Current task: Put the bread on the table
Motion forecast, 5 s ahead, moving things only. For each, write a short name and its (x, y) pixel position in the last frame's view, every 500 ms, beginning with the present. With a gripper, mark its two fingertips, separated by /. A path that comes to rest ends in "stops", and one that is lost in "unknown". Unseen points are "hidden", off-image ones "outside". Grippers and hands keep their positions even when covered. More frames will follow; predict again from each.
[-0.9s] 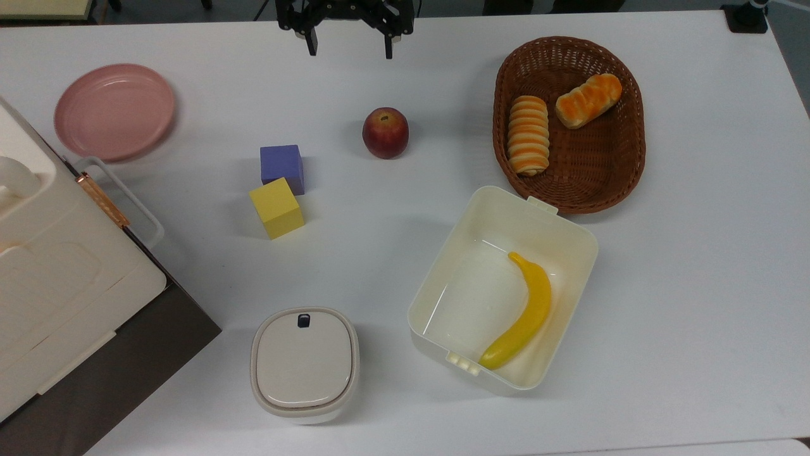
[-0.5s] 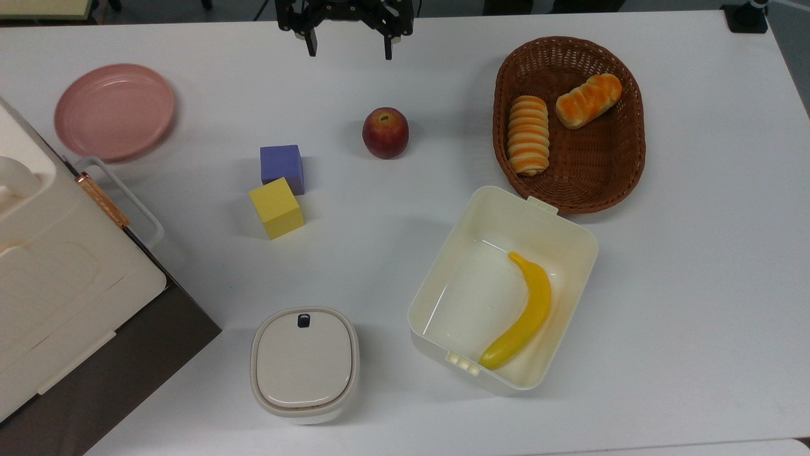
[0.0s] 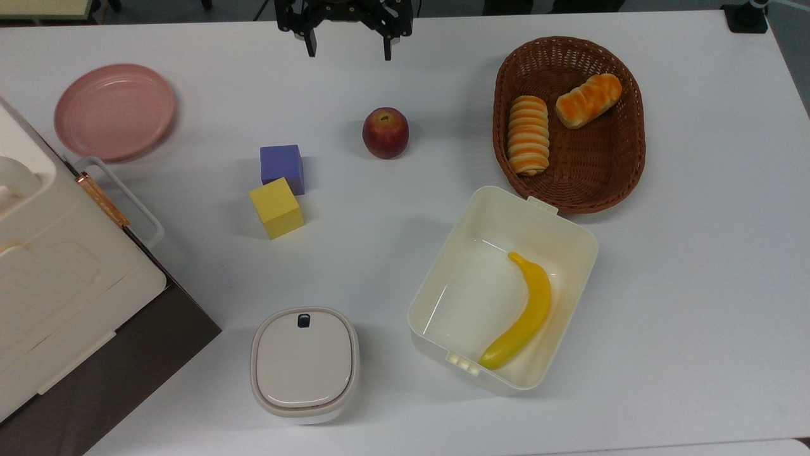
golden glazed bread loaf: (589, 100) (589, 100) (589, 100) (589, 100) (589, 100) (589, 100) (589, 100) (588, 100) (580, 99) (548, 96) (444, 125)
black two-finger robot gripper: (311, 56)/(387, 60) (309, 64)/(384, 67) (316, 79)/(387, 81) (329, 96)/(396, 97) (399, 105)/(464, 106) (495, 85)/(556, 105) (546, 88)/(600, 117) (566, 84)/(618, 111) (567, 88)/(601, 105) (539, 87)/(565, 97) (432, 115)/(463, 120)

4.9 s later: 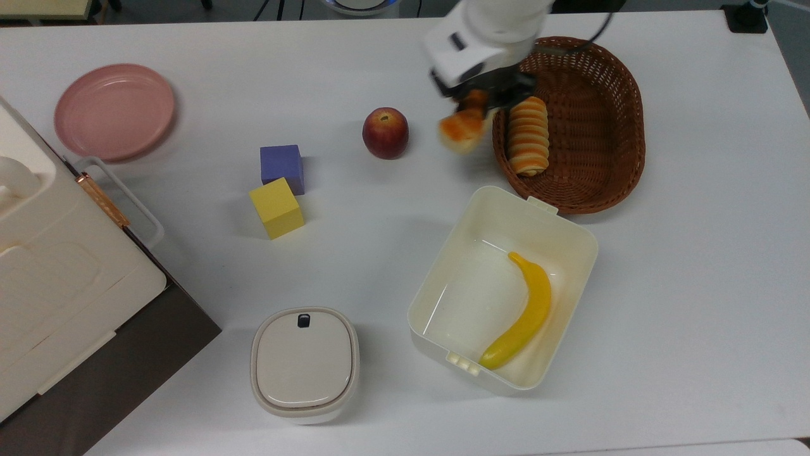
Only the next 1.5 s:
golden glazed bread loaf: (468, 119) (363, 146) (356, 198) (356, 198)
black two-finger robot gripper: (458, 110)/(486, 117) (341, 130)/(385, 132) (275, 109)/(349, 118) (252, 57)/(331, 67)

